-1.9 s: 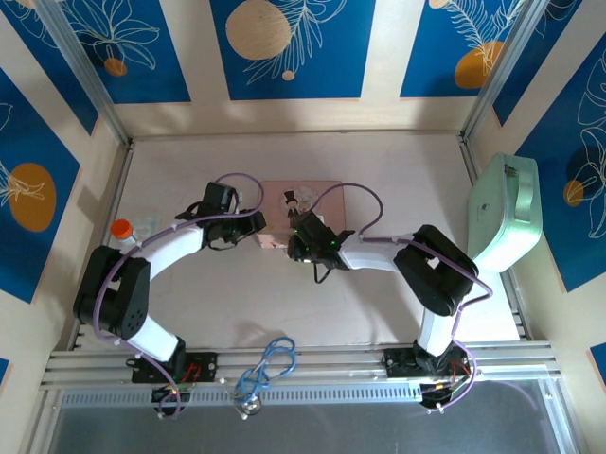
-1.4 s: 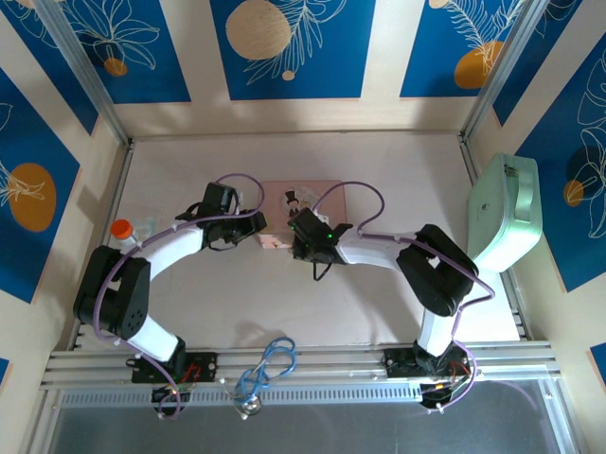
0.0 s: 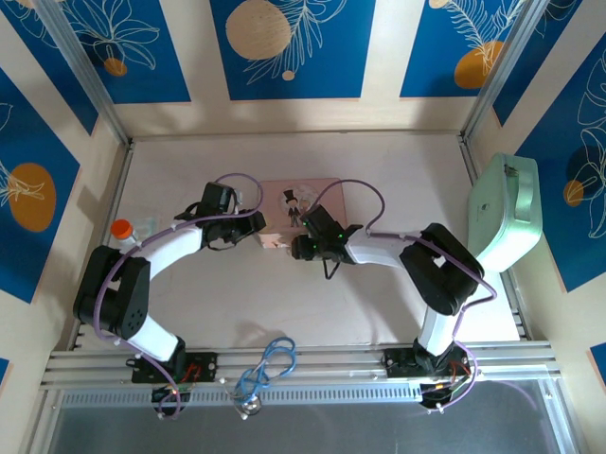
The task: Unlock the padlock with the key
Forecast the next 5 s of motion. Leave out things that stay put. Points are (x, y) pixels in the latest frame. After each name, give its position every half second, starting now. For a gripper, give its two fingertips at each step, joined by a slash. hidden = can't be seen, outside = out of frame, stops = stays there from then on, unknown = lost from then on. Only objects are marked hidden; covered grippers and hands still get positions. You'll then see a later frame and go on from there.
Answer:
robot's right gripper: (298, 249)/(312, 248) (296, 246)/(306, 245) (301, 247)/(306, 247) (302, 249)/(309, 251) (303, 254)/(318, 256) (293, 255)/(307, 255) (314, 257)/(326, 261) (300, 252)/(313, 254) (301, 253)/(312, 255) (290, 251)/(301, 252) (299, 252)/(310, 253)

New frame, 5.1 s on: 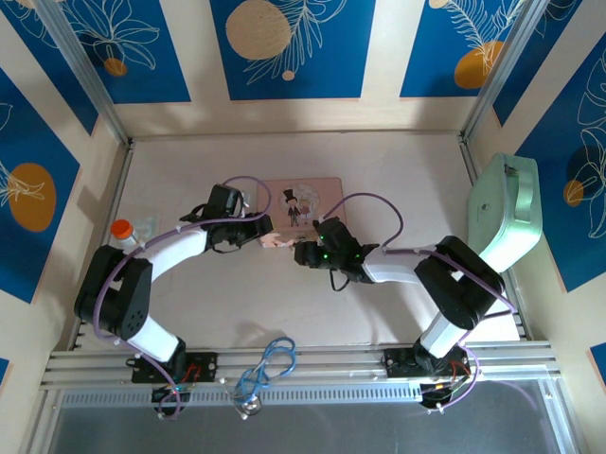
robot's right gripper: (299, 253)/(310, 253) (296, 249)/(306, 250) (295, 247)/(304, 247) (298, 246)/(301, 246) (300, 246)/(302, 246) (302, 247)/(304, 247) (299, 249)/(308, 252) (318, 260)/(331, 266) (308, 255)/(324, 260) (316, 255)/(326, 258) (305, 248)/(315, 250)

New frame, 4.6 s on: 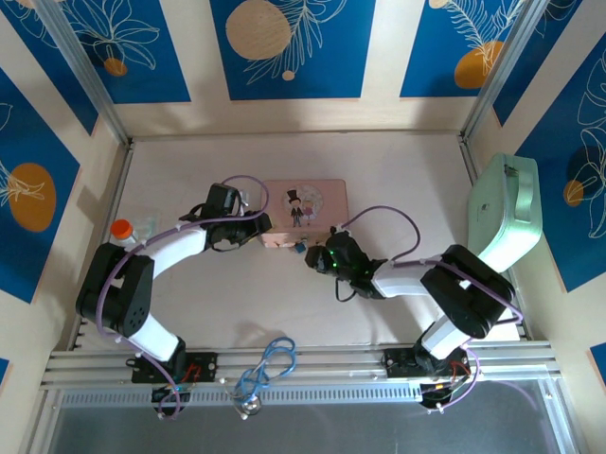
robot's right gripper: (312, 253)/(322, 256) (304, 246)/(313, 248) (300, 245)/(308, 246) (298, 245)/(307, 247) (296, 245)/(305, 247) (296, 248)/(304, 250) (303, 249)/(304, 250) (307, 251)/(308, 251) (309, 250)/(310, 250) (309, 246)/(310, 246) (307, 244)/(308, 245)

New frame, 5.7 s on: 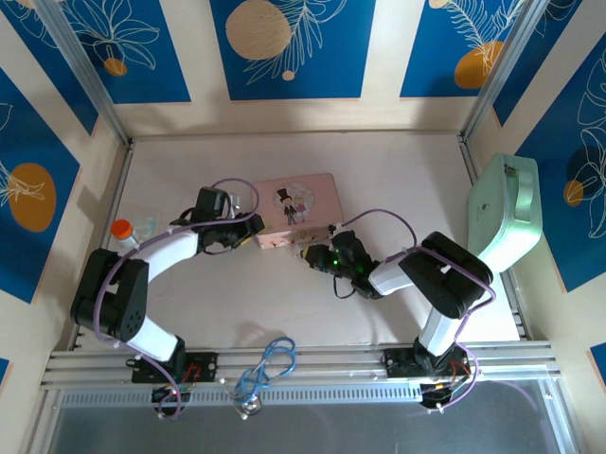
small blue padlock: (308, 250) (310, 254) (312, 261) (314, 272) (311, 283) (293, 288) (294, 287) (296, 287) (300, 286) stops
small silver key: (297, 253) (301, 259) (305, 266) (308, 279) (306, 290) (289, 295) (289, 293) (292, 294) (296, 295) stops
robot's left gripper: (252, 235)/(263, 227) (253, 228)/(264, 221) (256, 222)/(267, 215) (255, 213)/(269, 204) (234, 219)/(251, 213) (234, 239)/(250, 233) (237, 246)/(252, 240) (238, 246)/(254, 240) (238, 246)/(254, 241) (225, 210)/(247, 204) (182, 197)/(219, 193)
robot's right gripper: (309, 251)/(310, 252) (309, 249)/(310, 249) (318, 266)/(319, 266) (325, 276)/(326, 276) (314, 283)/(315, 283) (294, 286)/(295, 286) (297, 284)/(298, 284) (299, 285)/(300, 285) (305, 280)/(315, 280) (327, 228)/(361, 226) (387, 239)/(425, 239)

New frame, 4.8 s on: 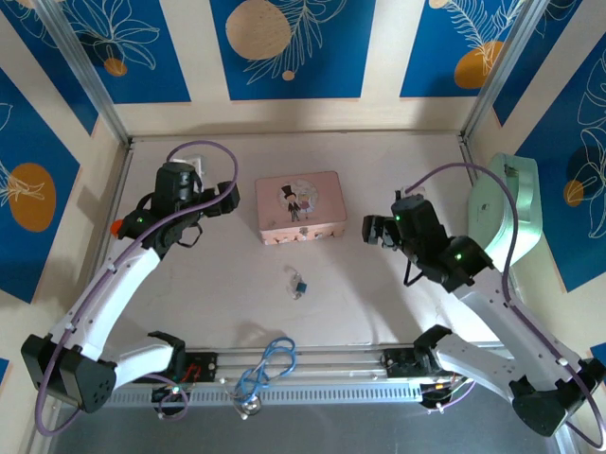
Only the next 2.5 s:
robot's left gripper: (201, 195)/(232, 190) (170, 217)/(206, 217) (172, 219)/(205, 218) (176, 218)/(209, 217) (177, 217)/(210, 217) unknown
robot's right gripper: (373, 222)/(412, 223) (419, 246)/(453, 257) (403, 217)/(435, 223) (388, 213)/(419, 215) (388, 213)/(418, 214) unknown

